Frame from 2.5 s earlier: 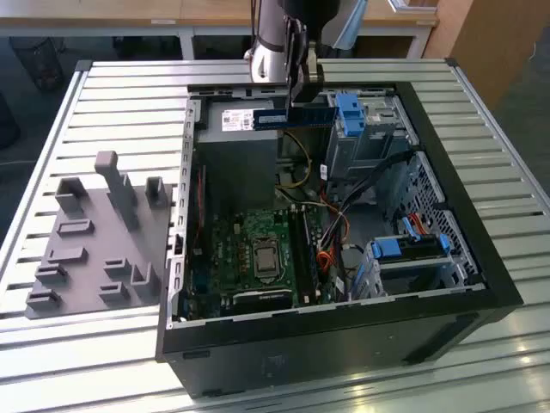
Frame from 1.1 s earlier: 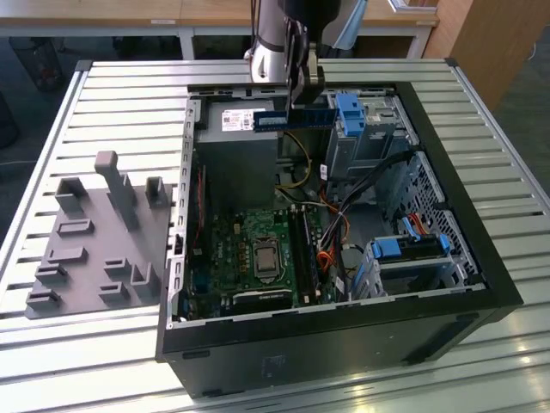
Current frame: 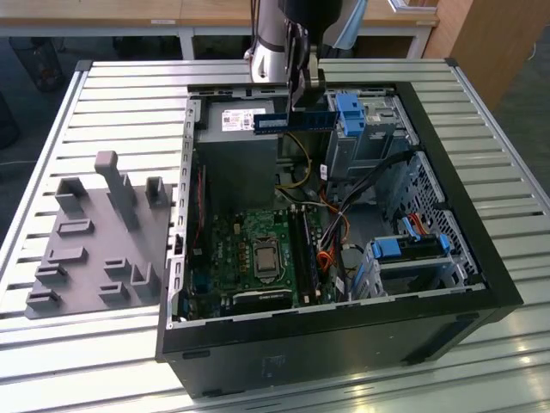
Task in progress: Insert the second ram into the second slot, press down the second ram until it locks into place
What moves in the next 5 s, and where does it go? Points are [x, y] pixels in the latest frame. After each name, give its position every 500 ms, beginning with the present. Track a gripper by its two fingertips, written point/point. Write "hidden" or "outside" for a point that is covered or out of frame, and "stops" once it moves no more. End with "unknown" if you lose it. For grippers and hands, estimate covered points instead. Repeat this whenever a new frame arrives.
blue RAM stick: [296, 122] [296, 125] [296, 125] [297, 128] [297, 131] [298, 134] [299, 136] [299, 138] [299, 140] [299, 143] [300, 146]
gripper: [291, 152]/[291, 153] [291, 154]/[292, 156] [291, 154]/[292, 156] [292, 155]/[292, 157] [292, 158]/[292, 160] [293, 161]/[293, 163] [293, 163]/[293, 165] [293, 165]/[294, 167] [293, 167]/[294, 169] [294, 169]/[294, 171] [294, 172]/[295, 174]

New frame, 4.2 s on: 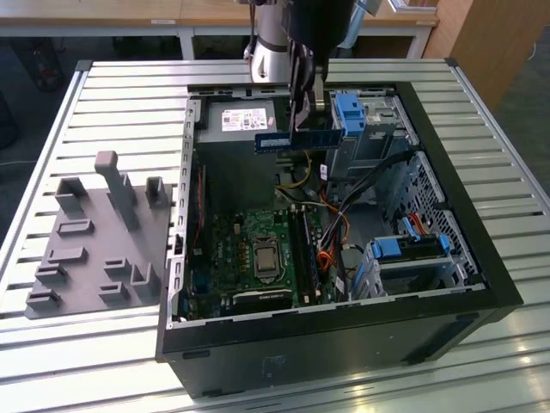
blue RAM stick: [299, 141] [300, 144] [300, 147] [301, 150] stops

